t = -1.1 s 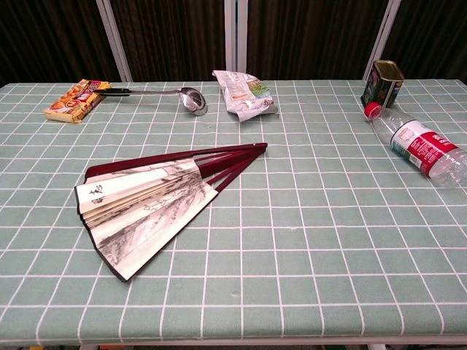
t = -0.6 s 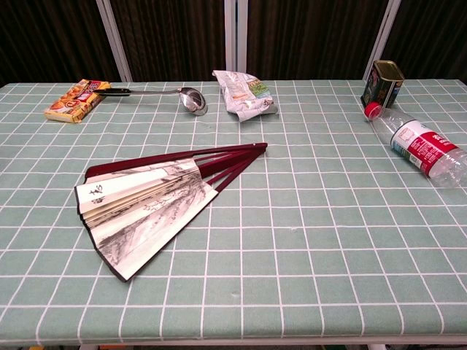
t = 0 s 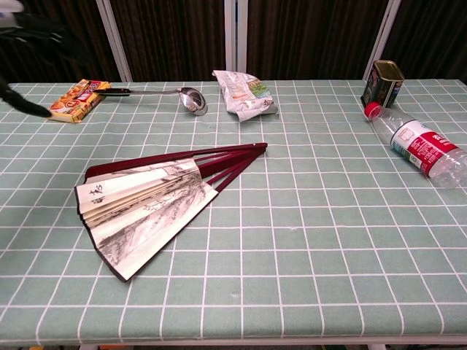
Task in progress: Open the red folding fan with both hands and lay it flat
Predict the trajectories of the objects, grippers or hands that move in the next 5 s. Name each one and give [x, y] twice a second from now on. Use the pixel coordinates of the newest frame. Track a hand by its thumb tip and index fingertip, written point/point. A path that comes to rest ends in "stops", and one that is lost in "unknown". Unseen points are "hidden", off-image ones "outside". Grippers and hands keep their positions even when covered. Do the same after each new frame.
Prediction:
red folding fan: [155, 200] [155, 200] [155, 200] [155, 201] [155, 205] [132, 185] [111, 96] [117, 64] [142, 62] [179, 57] [202, 49]
left robot hand: [50, 114]/[86, 60] [153, 141]/[177, 114] [173, 154]/[190, 137] [181, 163]/[198, 149] [182, 168]/[194, 156] [170, 135]/[171, 121] [142, 46]/[139, 23] outside outside outside outside
right robot hand: outside outside outside outside outside outside [404, 120]/[396, 90] [289, 129]/[260, 88] [216, 92]/[217, 62] [238, 49]/[248, 32] [296, 21]/[306, 7]

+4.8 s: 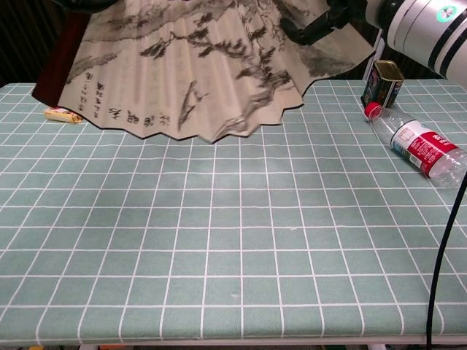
red folding fan: [201, 50] [205, 49] [218, 61] [233, 92] [233, 127] [235, 152] [233, 151] [234, 145] [226, 124] [218, 149] [217, 174]
left robot hand: outside outside [129, 51]/[124, 37] [135, 104]/[130, 94] [131, 149]/[128, 139] [143, 175]/[141, 163] [146, 160]/[145, 147] [148, 144]/[146, 131] [152, 121]/[146, 109] [129, 104]/[116, 57] outside
right robot hand: [282, 22]/[293, 7] [319, 19]/[326, 5] [345, 36]/[345, 22] [351, 81]/[344, 68] [357, 131]/[338, 92] [383, 169]/[344, 93] [427, 156]/[383, 83] outside outside outside outside

